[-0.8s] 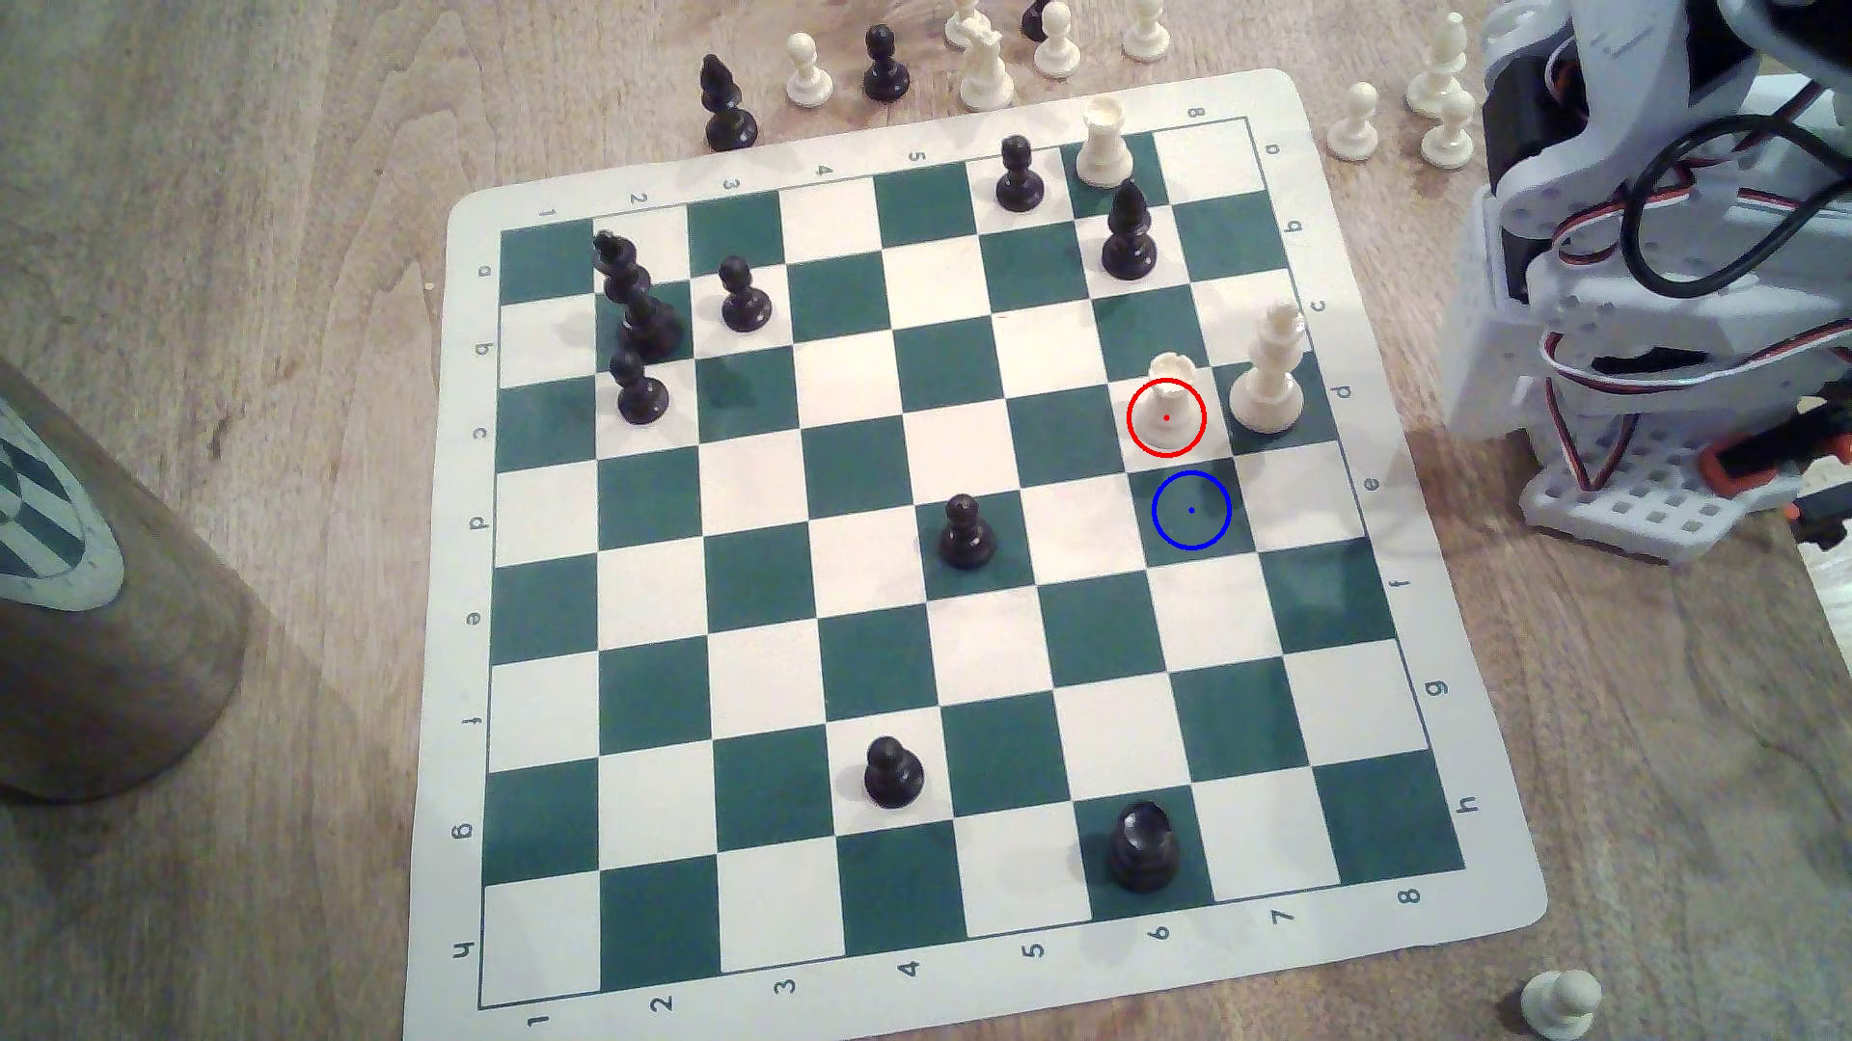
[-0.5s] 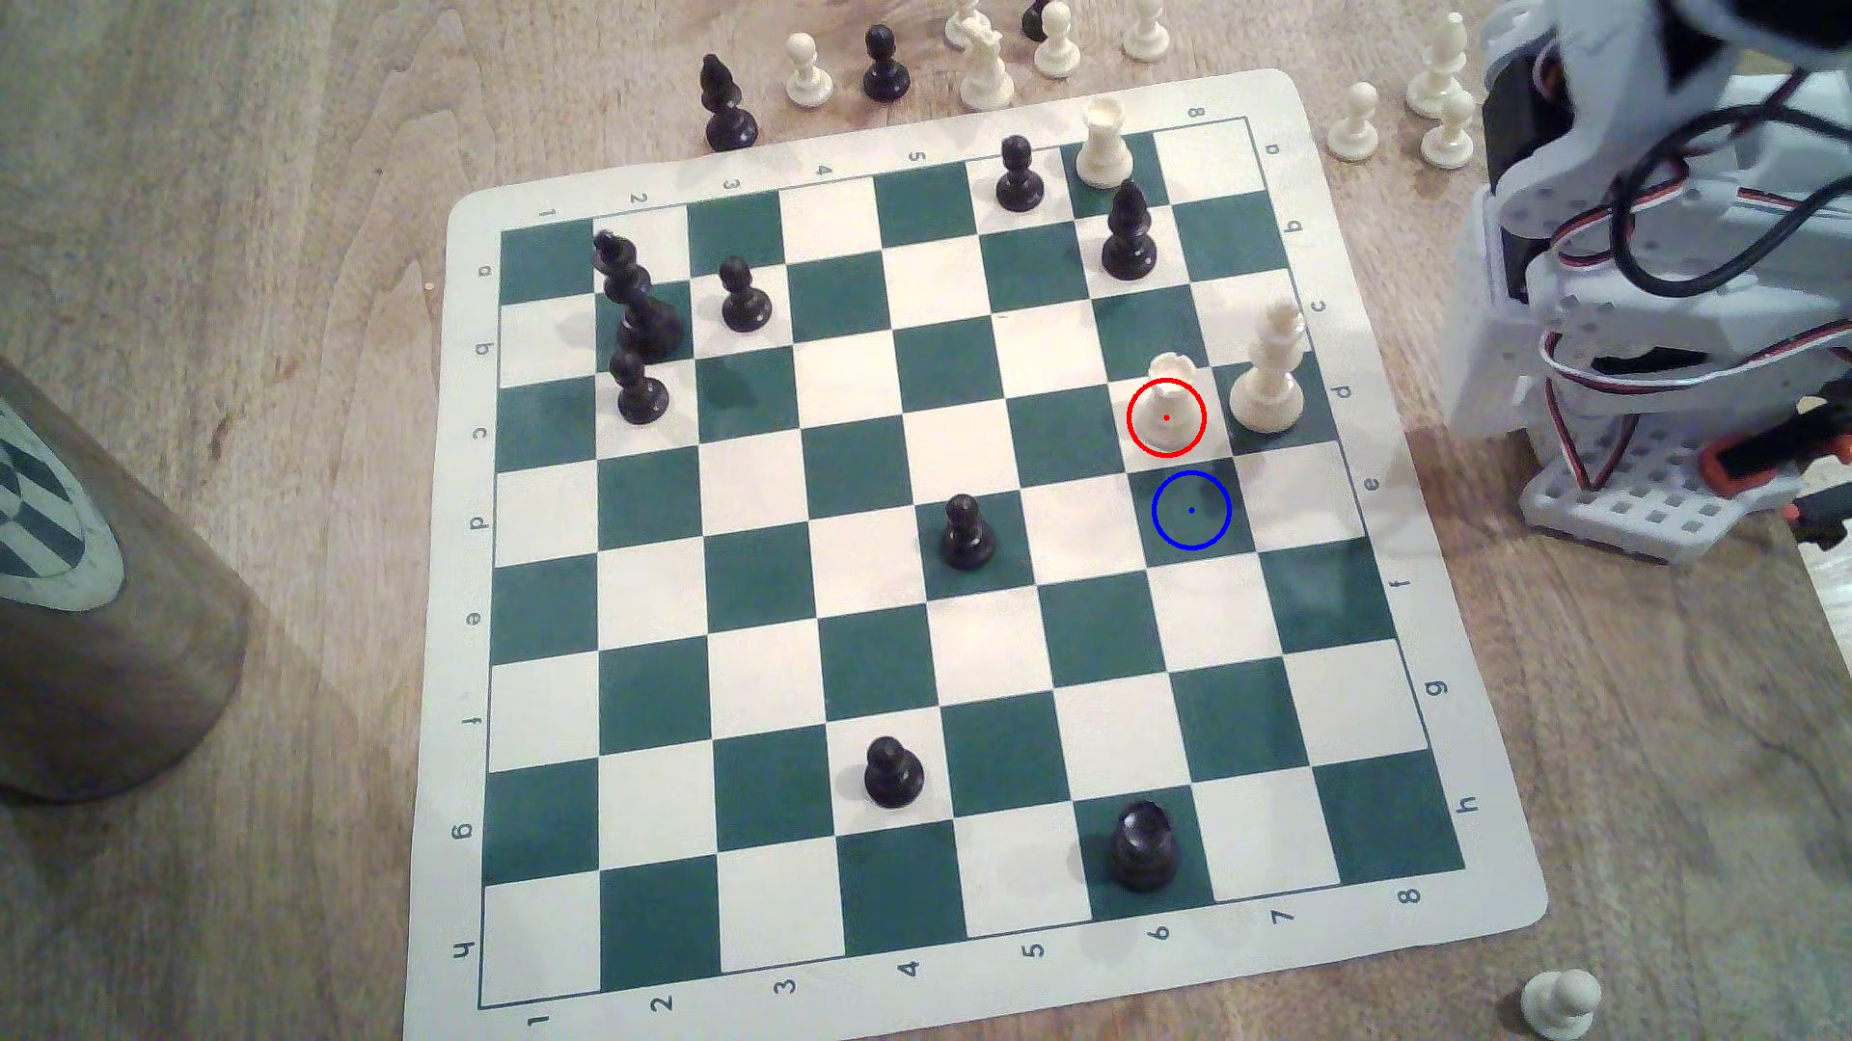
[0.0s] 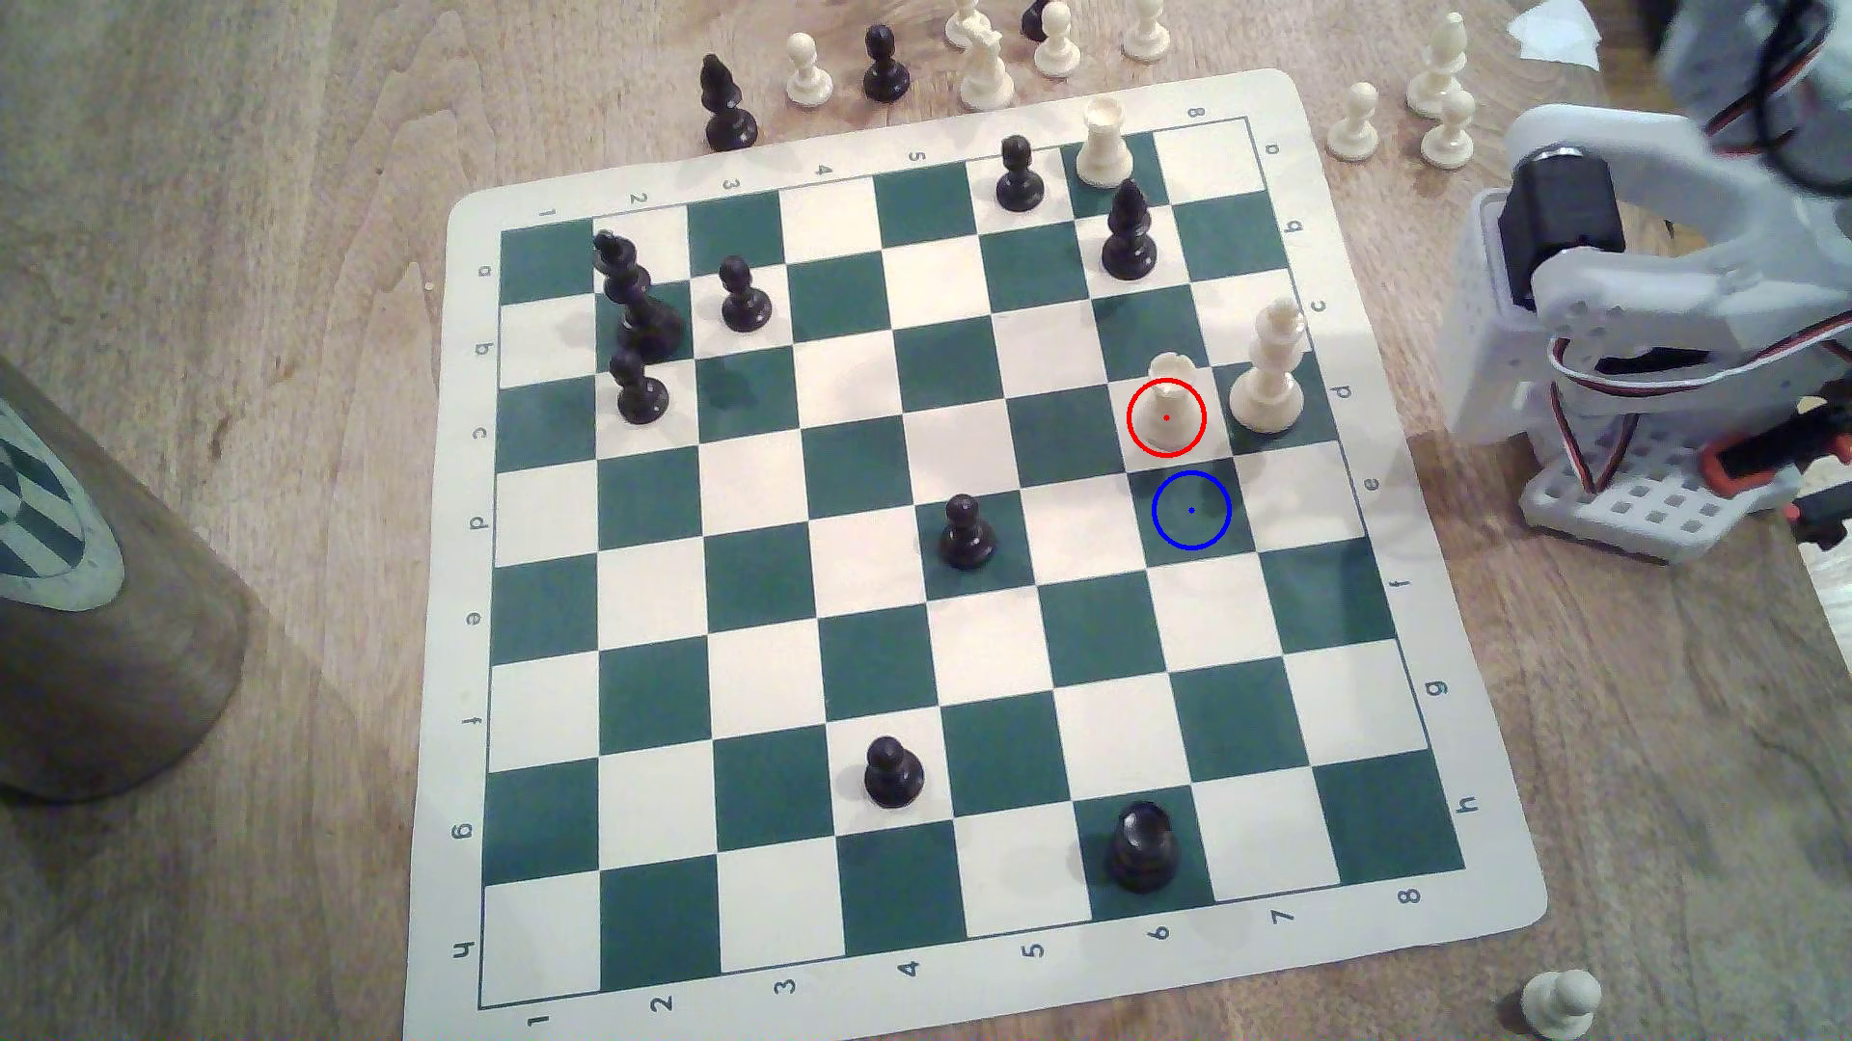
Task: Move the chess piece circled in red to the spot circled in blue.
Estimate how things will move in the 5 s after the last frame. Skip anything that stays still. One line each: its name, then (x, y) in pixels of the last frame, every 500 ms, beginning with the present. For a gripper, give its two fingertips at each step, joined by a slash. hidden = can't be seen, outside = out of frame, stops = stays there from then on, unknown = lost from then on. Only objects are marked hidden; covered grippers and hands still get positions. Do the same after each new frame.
white chess piece: (1166, 399) (1166, 399) (1166, 399) (1166, 399) (1166, 399) (1166, 399) (1166, 399) (1167, 368) (1168, 337) (1178, 332) (1166, 457)
white robot gripper with orange tips: outside outside outside (1181, 330)/(1189, 249) (1177, 372)/(1182, 295) (1173, 414)/(1174, 341) (1169, 457)/(1166, 387) (1170, 414)/(1167, 357) (1171, 370)/(1168, 327) (1186, 356)/(1181, 321) (1175, 489)/(1169, 451)

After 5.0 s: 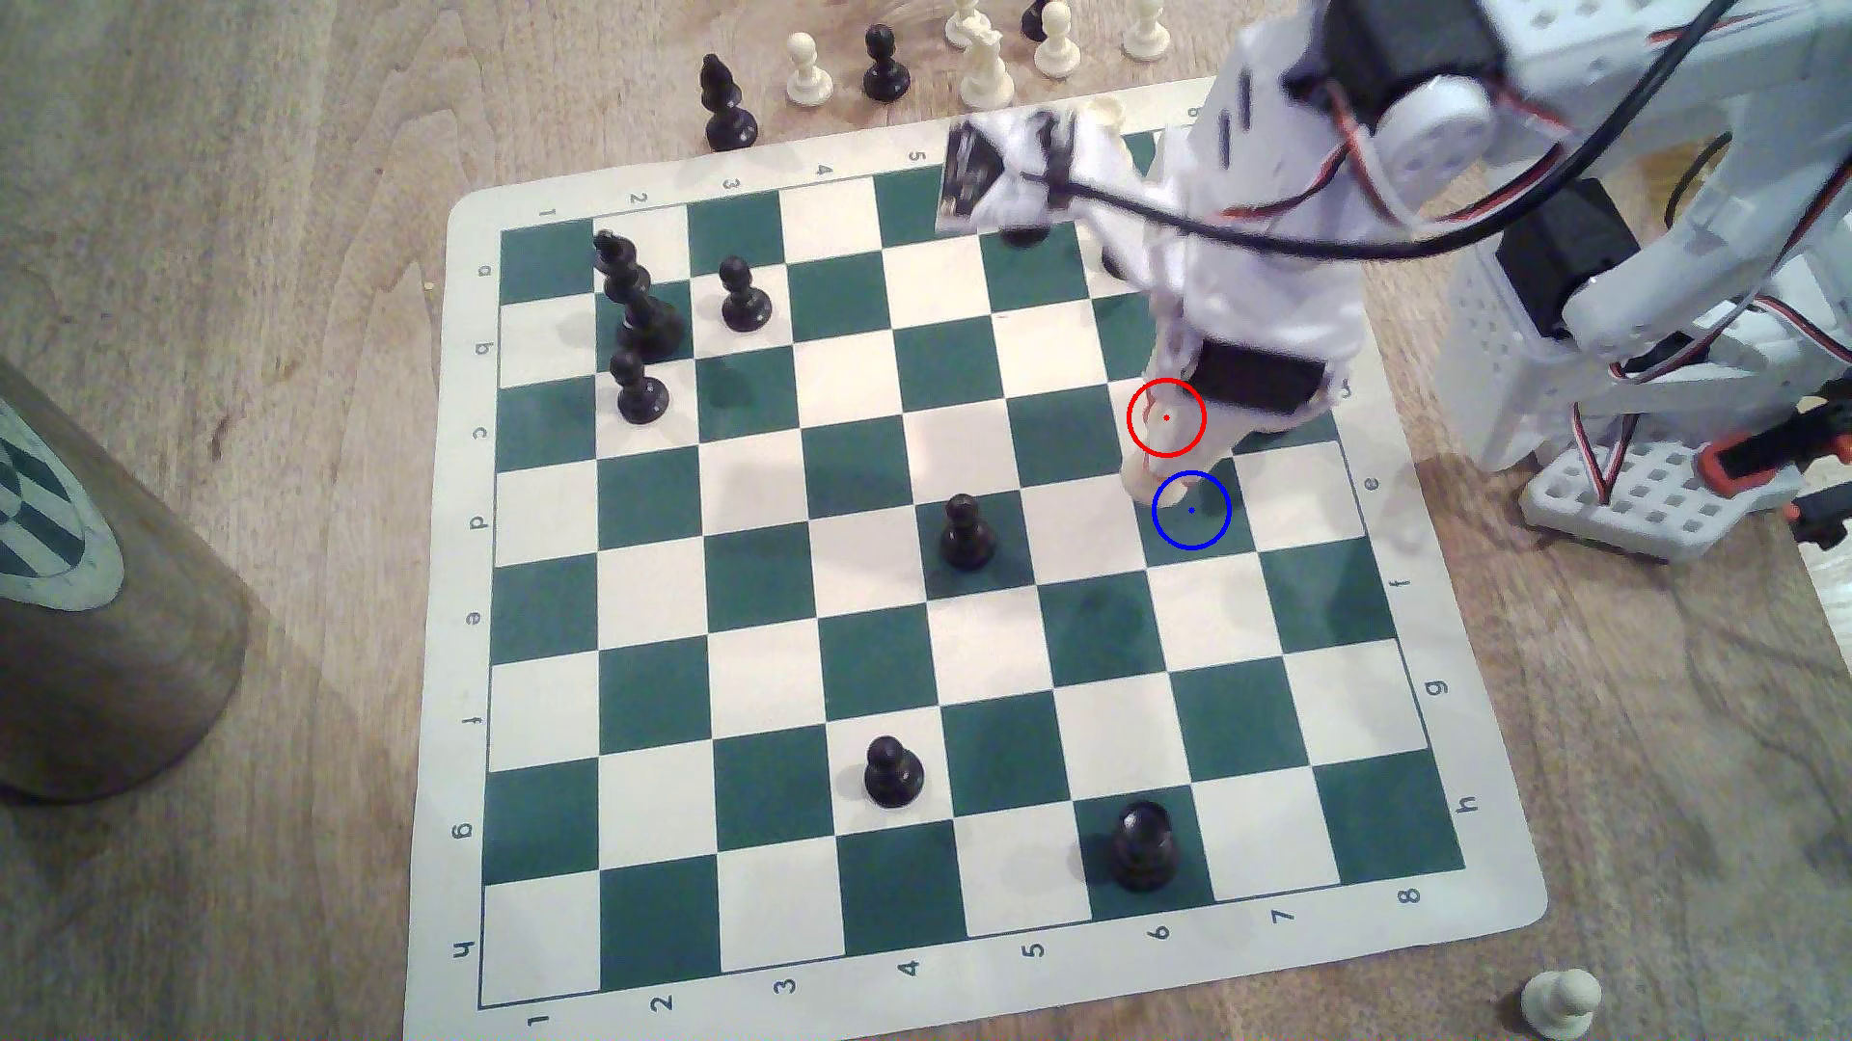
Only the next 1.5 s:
white chess piece: (1166, 457) (1183, 484) stops
white robot gripper with orange tips: (1175, 489)/(1169, 451) (1191, 516)/(1184, 478) (1196, 526)/(1188, 489) (1200, 549)/(1186, 487)

